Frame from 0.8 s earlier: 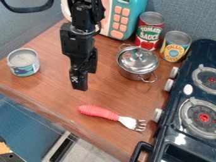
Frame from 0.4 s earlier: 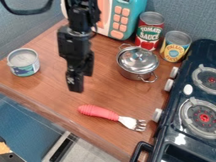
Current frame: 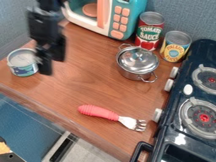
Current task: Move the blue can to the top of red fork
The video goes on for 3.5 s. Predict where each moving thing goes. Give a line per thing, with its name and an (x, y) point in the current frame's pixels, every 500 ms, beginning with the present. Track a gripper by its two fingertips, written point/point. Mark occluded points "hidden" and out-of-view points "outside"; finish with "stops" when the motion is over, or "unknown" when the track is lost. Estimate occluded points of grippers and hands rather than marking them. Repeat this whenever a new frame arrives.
blue tuna can: (24, 63) (24, 63) (24, 63) (24, 63) (31, 63) (50, 69) (77, 78) (108, 87)
black robot gripper: (46, 74)/(59, 61) (8, 61)/(12, 48) (0, 60)/(2, 46) (1, 64)/(8, 49) (11, 70)/(22, 54) (30, 78)/(41, 62) (58, 87)/(68, 70) (88, 94)/(98, 77)

